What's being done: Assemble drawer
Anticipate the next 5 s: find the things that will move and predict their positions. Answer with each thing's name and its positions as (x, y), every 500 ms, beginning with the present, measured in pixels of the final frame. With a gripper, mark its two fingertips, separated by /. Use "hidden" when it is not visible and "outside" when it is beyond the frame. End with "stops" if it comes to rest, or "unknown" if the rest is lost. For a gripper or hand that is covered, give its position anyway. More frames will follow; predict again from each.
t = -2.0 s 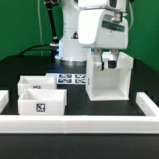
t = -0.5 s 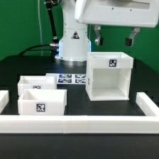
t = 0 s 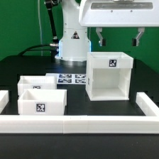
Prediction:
white drawer cabinet: (109, 76) (109, 76) (109, 76) (109, 76) (109, 76) (108, 76) (109, 79) (111, 87) (110, 92) (108, 91) (110, 90)
gripper: (106, 45)/(132, 45) (109, 49)/(133, 48) (116, 55)/(138, 54) (115, 61)/(136, 60) (123, 61)/(128, 61) (125, 61)/(126, 61) (125, 62)/(127, 62) (129, 69)/(131, 69) (130, 74)/(132, 74) (132, 73)/(133, 73) (134, 74)/(136, 74)

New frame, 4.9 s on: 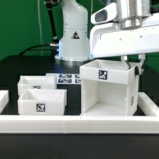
white drawer cabinet: (110, 90) (113, 89) (119, 89) (124, 89) (127, 91) (129, 92) stops
gripper: (134, 74)/(136, 74) (135, 73)/(137, 73) (136, 71)/(138, 71) (137, 70)/(138, 70) (140, 73)/(141, 73) (143, 78)/(144, 78) (138, 74)/(150, 74) (130, 55)/(152, 50) (124, 58)/(150, 53) (111, 59)/(141, 53) (83, 60)/(112, 55)

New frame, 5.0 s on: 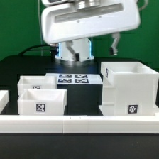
white drawer with knob: (42, 104) (42, 104) (42, 104) (42, 104) (42, 104) (42, 104) (42, 104) (40, 104) (34, 103) (33, 102) (35, 97)
gripper: (83, 60)/(112, 55) (56, 66)/(84, 62) (56, 70)/(85, 67) (42, 84)/(68, 83) (38, 94)/(64, 93) (38, 95)/(64, 94) (43, 101)/(68, 100) (46, 103)/(68, 102) (53, 102)/(57, 102) (52, 102)/(54, 102) (53, 94)/(54, 94)

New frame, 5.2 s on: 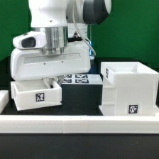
white drawer with knob: (37, 94) (45, 96) (51, 98) (57, 99) (66, 100) (67, 101) (66, 101) (68, 101) (74, 103) (78, 104) (87, 106)
gripper: (52, 92)/(54, 92) (54, 93)/(55, 92) (57, 93)/(57, 93) (54, 94)/(55, 93) (61, 95)/(61, 95) (61, 95)/(61, 95) (60, 95)/(60, 95) (56, 96)/(56, 95) (64, 99)/(64, 98) (64, 100)/(64, 99) (74, 102)/(74, 102)

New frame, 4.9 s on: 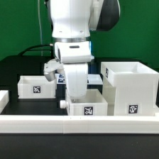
white drawer cabinet: (129, 93) (131, 93) (131, 93) (133, 94) stops
white drawer with knob: (86, 105) (90, 107) (89, 107) (91, 108) (94, 109) (94, 108) (95, 108) (96, 108) (98, 108) stops
gripper: (72, 102)/(72, 101) (76, 103)/(76, 102) (77, 104)/(77, 103) (78, 103)/(78, 103) (80, 103)/(80, 103) (82, 104)/(82, 103) (83, 104)/(83, 103) (84, 104)/(84, 104) (86, 105)/(86, 104) (86, 105)/(85, 103) (90, 105)/(88, 97)

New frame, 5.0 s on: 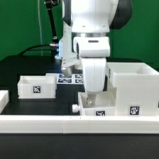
white drawer with knob: (98, 109) (98, 109) (98, 109) (98, 109) (98, 109) (100, 109) (106, 109) (111, 108) (116, 108) (119, 108) (126, 108)
gripper: (90, 105)/(88, 97) (85, 89)/(82, 82) (71, 88)/(70, 81) (59, 101)/(58, 92) (63, 111)/(62, 102) (73, 114)/(72, 105) (84, 114)/(80, 105) (84, 115)/(81, 105) (94, 115)/(89, 106) (97, 117)/(91, 108) (103, 118)/(95, 109)

